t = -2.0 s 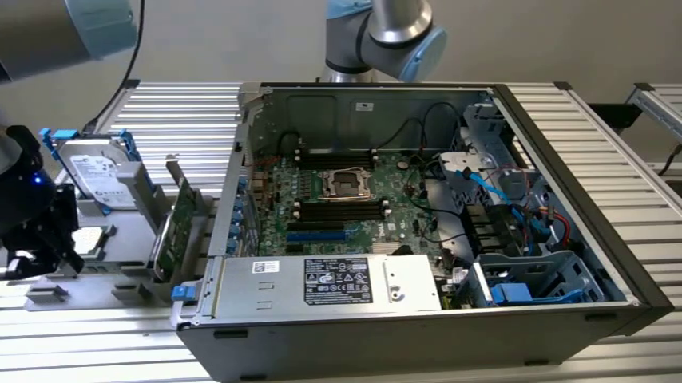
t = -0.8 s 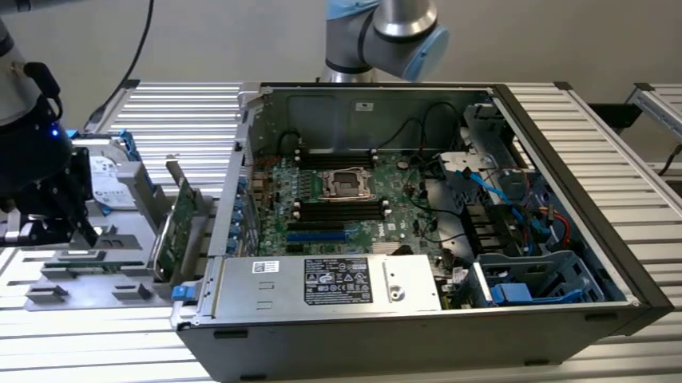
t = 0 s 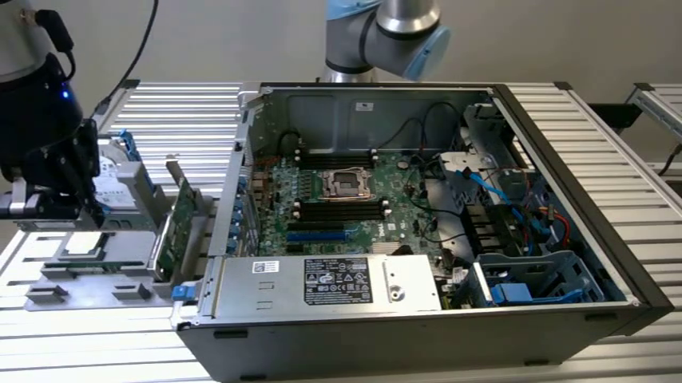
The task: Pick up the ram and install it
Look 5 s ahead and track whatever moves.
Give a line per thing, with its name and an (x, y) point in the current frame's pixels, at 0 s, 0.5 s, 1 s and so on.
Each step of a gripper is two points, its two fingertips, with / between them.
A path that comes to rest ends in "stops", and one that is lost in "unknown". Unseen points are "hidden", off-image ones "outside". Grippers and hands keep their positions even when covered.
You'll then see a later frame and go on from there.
green RAM stick: (81, 222) (87, 216) (93, 209) (104, 201) (118, 193) (133, 184) (148, 177) (170, 175) (192, 173) (214, 171) (234, 168)
gripper: (92, 225)/(91, 228) (99, 214)/(97, 217) (107, 209)/(105, 212) (116, 201)/(114, 204) (126, 191)/(125, 194) (142, 183)/(141, 186) (164, 178)/(163, 181) (188, 175)/(187, 178) (209, 174)/(209, 177) (228, 171)/(228, 174) (247, 169)/(247, 172)

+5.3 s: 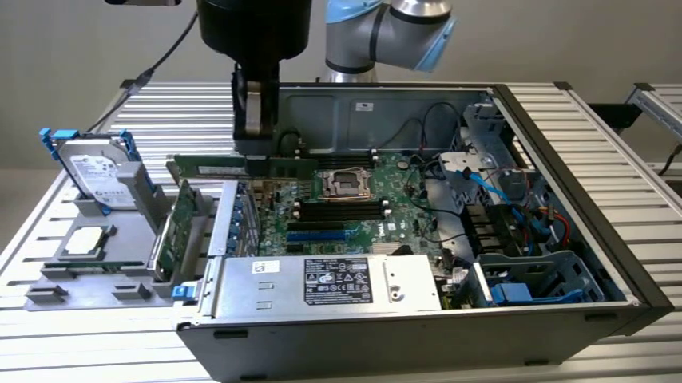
green RAM stick: (245, 167) (263, 163) (280, 159) (295, 154) (310, 149) (325, 144) (338, 140) (345, 137) (348, 133) stops
gripper: (257, 168)/(257, 171) (275, 164)/(275, 167) (291, 158)/(291, 160) (307, 152)/(307, 154) (324, 147)/(324, 149) (337, 143)/(338, 145) (346, 139)/(346, 141) (353, 135)/(353, 137) (355, 131)/(356, 132) stops

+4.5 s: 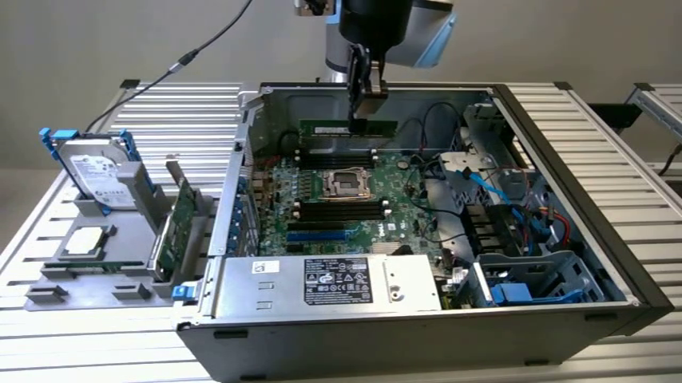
green RAM stick: (348, 129) (348, 128) (348, 128) (348, 128) (348, 128) (347, 134) (346, 143) (345, 152) (345, 160) (345, 167) (345, 174)
gripper: (355, 127)/(355, 129) (355, 127)/(355, 128) (354, 127)/(355, 128) (354, 127)/(355, 128) (354, 127)/(355, 128) (354, 132)/(354, 134) (353, 140)/(353, 142) (352, 151)/(352, 153) (352, 159)/(353, 161) (353, 168)/(353, 169) (353, 174)/(353, 176)

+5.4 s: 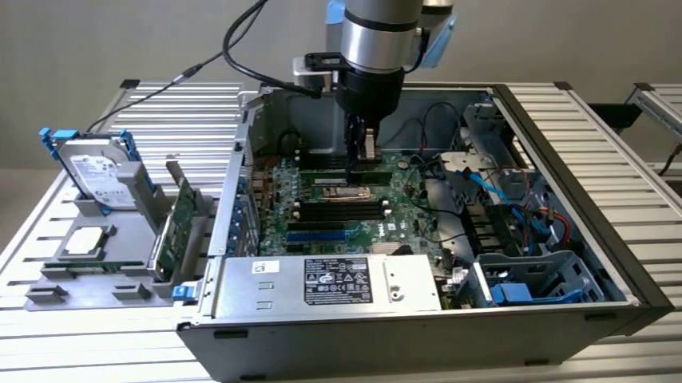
green RAM stick: (345, 179) (345, 183) (345, 188) (345, 193) (344, 196) (344, 198) stops
gripper: (353, 178)/(353, 180) (352, 183)/(352, 184) (352, 187)/(352, 188) (351, 191)/(351, 192) (349, 195)/(349, 197) (351, 198)/(352, 199) stops

